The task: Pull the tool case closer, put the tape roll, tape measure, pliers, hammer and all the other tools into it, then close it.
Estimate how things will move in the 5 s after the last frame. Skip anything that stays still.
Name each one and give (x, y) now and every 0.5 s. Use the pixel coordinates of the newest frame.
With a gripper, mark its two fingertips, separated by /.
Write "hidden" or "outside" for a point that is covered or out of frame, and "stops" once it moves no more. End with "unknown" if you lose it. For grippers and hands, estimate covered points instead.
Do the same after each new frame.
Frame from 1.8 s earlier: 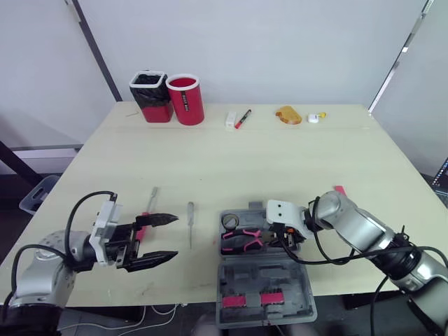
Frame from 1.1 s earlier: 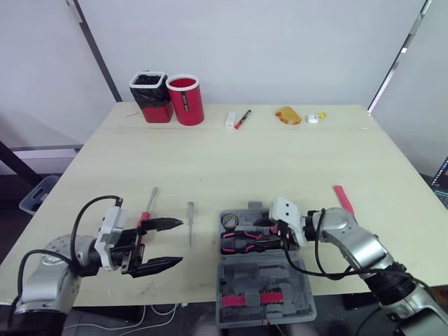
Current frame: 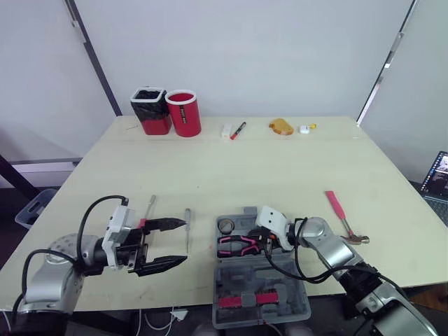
grey tool case: (262, 266) (262, 266) (262, 266) (262, 266) (262, 266) (262, 265) (261, 261) (261, 257) (261, 251) (262, 243) (262, 238)
pink and black pliers: (246, 246) (248, 246) (249, 246) (249, 246) (249, 246) (249, 244) (249, 240) (250, 235) (251, 230) (252, 223) (253, 219)
black tape roll: (229, 223) (229, 223) (229, 223) (229, 223) (229, 223) (229, 222) (229, 219) (229, 216) (231, 211) (233, 205) (234, 201)
pink tape measure: hidden (279, 224) (279, 224) (279, 224) (279, 224) (279, 223) (278, 219) (278, 216) (278, 212) (279, 207) (280, 203)
left gripper: (187, 223)/(188, 257) (173, 227)/(185, 251) (139, 245)/(160, 260) (153, 245)/(169, 263) (191, 249)/(197, 261) (214, 257)/(214, 260) (218, 253)/(218, 256) (222, 249)/(222, 252) (225, 243)/(224, 246) (227, 236)/(226, 238) (228, 230)/(227, 233)
right gripper: (248, 233)/(248, 237) (286, 223)/(283, 230) (363, 239)/(343, 260) (364, 243)/(347, 265) (324, 241)/(318, 254) (305, 249)/(305, 252) (299, 246)/(299, 249) (294, 243)/(294, 246) (292, 239)/(292, 242) (292, 233)/(292, 236) (292, 229)/(292, 232)

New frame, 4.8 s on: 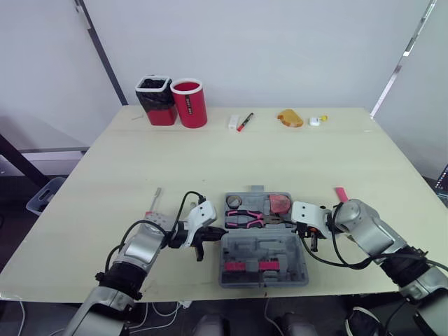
clear tester screwdriver: (190, 225) (190, 225) (190, 225) (190, 225) (190, 225) (190, 225) (191, 225) (193, 225) (192, 231) (188, 240) (184, 248)
left gripper: (228, 231)/(227, 234) (229, 229)/(227, 232) (229, 227)/(227, 230) (219, 225)/(219, 228) (204, 224)/(206, 227) (166, 225)/(177, 235) (142, 226)/(160, 238) (173, 223)/(193, 228) (186, 225)/(204, 228) (185, 232)/(202, 235) (184, 239)/(200, 243)
right gripper: (292, 230)/(292, 232) (292, 229)/(292, 231) (291, 228)/(291, 230) (299, 222)/(299, 225) (313, 220)/(311, 225) (351, 227)/(340, 242) (369, 227)/(353, 252) (313, 197)/(303, 233) (291, 188)/(285, 227) (293, 192)/(287, 231) (295, 196)/(289, 234)

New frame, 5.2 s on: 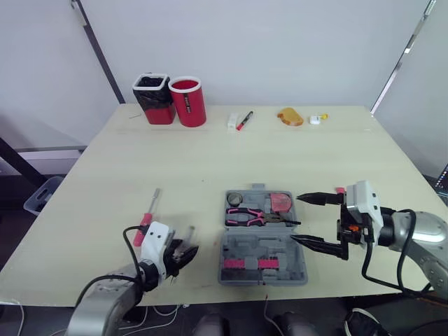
clear tester screwdriver: (183, 252) (185, 251) (186, 251) (186, 251) (187, 251) (186, 249) (177, 233) (187, 229) (196, 230) (204, 234) (206, 236)
left gripper: (183, 242)/(199, 246) (180, 208)/(181, 229) (182, 206)/(184, 227) (185, 226)/(200, 234) (188, 235)/(198, 239) (185, 241)/(190, 242) (173, 223)/(177, 224) (187, 225)/(190, 229) (197, 227)/(199, 232) (204, 231)/(207, 234) (206, 233)/(212, 235)
right gripper: (296, 197)/(290, 236) (299, 201)/(292, 240) (302, 206)/(294, 244) (305, 210)/(295, 249) (307, 209)/(297, 248) (307, 210)/(298, 248) (307, 210)/(298, 248) (308, 211)/(300, 250) (311, 213)/(303, 253) (315, 215)/(307, 255) (319, 208)/(311, 248)

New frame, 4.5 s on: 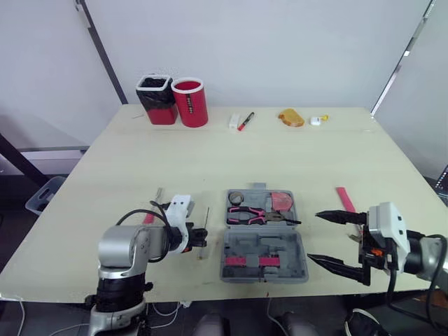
clear tester screwdriver: (204, 234) (206, 236) (207, 238) (209, 240) (209, 239) (221, 238) (242, 235) (251, 234) (256, 234) stops
left gripper: (204, 231)/(207, 234) (206, 233)/(212, 235) (207, 235)/(217, 237) (208, 237)/(223, 238) (209, 236)/(217, 238) (222, 234)/(225, 238) (245, 233)/(246, 239) (252, 233)/(253, 238) (255, 233)/(256, 238) stops
right gripper: (315, 215)/(307, 255) (319, 208)/(311, 248) (322, 202)/(315, 241) (326, 195)/(318, 234) (325, 197)/(318, 236) (331, 203)/(324, 243) (352, 214)/(345, 256) (369, 219)/(360, 261) (369, 220)/(358, 261) (367, 224)/(355, 265) (365, 225)/(352, 265)

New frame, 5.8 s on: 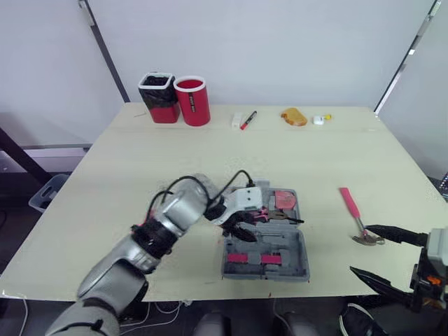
pink-handled hammer: (354, 217) (354, 217) (354, 217) (354, 217) (354, 217) (354, 217) (354, 217) (354, 217) (354, 217) (352, 214) (349, 207)
left gripper: (256, 222)/(257, 241) (259, 227)/(260, 236) (261, 230)/(261, 233) (247, 228)/(249, 231) (213, 223)/(219, 227) (179, 218)/(188, 223) (191, 213)/(200, 227) (204, 207)/(212, 231) (218, 202)/(224, 235) (220, 203)/(226, 237) (219, 198)/(228, 233)
right gripper: (364, 228)/(349, 267) (361, 225)/(347, 264) (360, 224)/(345, 263) (358, 223)/(342, 258) (354, 218)/(336, 245) (351, 213)/(329, 232) (355, 217)/(339, 228) (359, 220)/(348, 224) (358, 222)/(348, 222) (357, 220)/(350, 222) (355, 212)/(349, 215)

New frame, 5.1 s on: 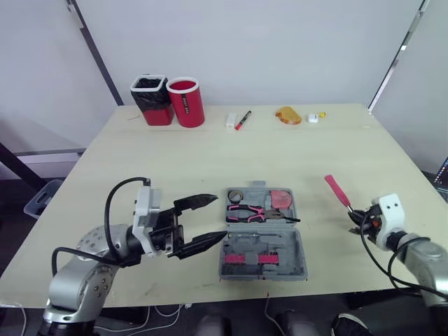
pink-handled hammer: (349, 206) (313, 222) (277, 238) (262, 245) (260, 246) stops
left gripper: (218, 197)/(228, 232) (200, 204)/(206, 240) (182, 212)/(183, 249) (175, 218)/(175, 255) (175, 223)/(175, 261) (176, 225)/(177, 262) (177, 226)/(182, 259) (179, 226)/(187, 255) (136, 247)/(155, 261) (113, 249)/(139, 256) (114, 225)/(142, 230)
right gripper: (354, 211)/(349, 213) (322, 223)/(318, 227) (289, 235)/(288, 240) (274, 241)/(274, 247) (271, 243)/(271, 250) (267, 244)/(268, 251) (264, 243)/(264, 249) (260, 242)/(261, 246) (330, 241)/(315, 255) (359, 227)/(338, 247) (326, 206)/(310, 233)

